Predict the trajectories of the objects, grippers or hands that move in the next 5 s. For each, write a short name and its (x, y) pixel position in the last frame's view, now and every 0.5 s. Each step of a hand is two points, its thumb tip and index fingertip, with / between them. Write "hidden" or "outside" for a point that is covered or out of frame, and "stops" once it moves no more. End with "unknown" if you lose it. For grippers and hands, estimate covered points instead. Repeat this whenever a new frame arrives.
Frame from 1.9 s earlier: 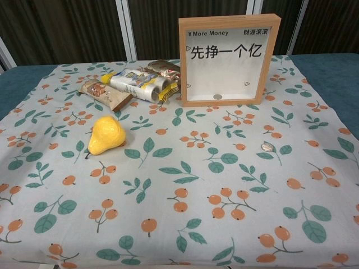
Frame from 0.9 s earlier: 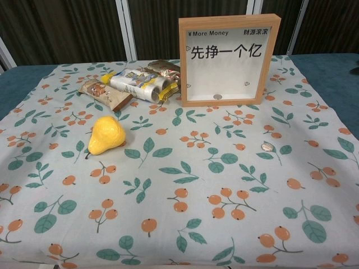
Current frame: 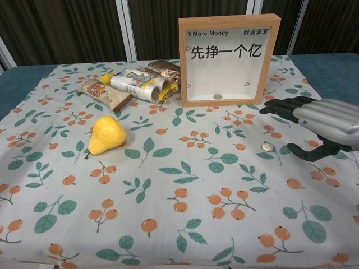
right robot hand: (289, 146)/(260, 112) (279, 150)/(259, 131) (281, 155)/(261, 136) (278, 159)/(262, 138) (277, 160)/(264, 143) (276, 158)/(265, 145) (276, 157)/(264, 145) (275, 156)/(265, 146) (274, 155)/(264, 146) (274, 153)/(264, 146) (273, 151)/(264, 146)

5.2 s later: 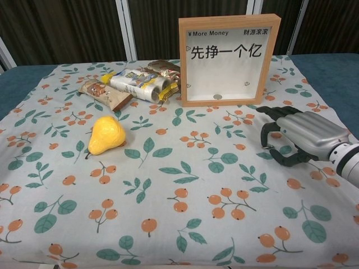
silver coin: (268, 146) (268, 146) (268, 145) (268, 145) (269, 147) (269, 147) (269, 145) (268, 145) (267, 145) (267, 139) (272, 105)
right robot hand: (272, 151)/(264, 146) (271, 150)/(265, 145) (271, 149)/(265, 145) (271, 150)/(265, 145) (271, 151)/(263, 141) (271, 150)/(260, 135) (270, 147)/(263, 138) (269, 147)/(265, 142) (268, 146)/(266, 142) (267, 141)/(268, 138) (271, 107)/(272, 103)

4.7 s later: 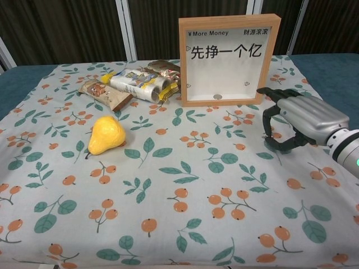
silver coin: (268, 136) (274, 85) hidden hidden hidden (230, 1) (229, 5) (228, 10) (226, 12) (225, 13) (223, 14)
right robot hand: (268, 138)/(269, 135) (273, 87)/(275, 82) outside outside outside (232, 1)/(232, 0) (229, 3)/(230, 2) (228, 8)/(229, 5) (226, 11)/(228, 8) (224, 11)/(226, 9) (222, 13)/(225, 9)

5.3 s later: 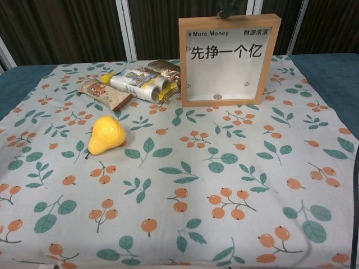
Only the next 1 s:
silver coin: (223, 16) (204, 98) (204, 98)
right robot hand: (222, 15)/(224, 8) (220, 5)/(219, 0) outside

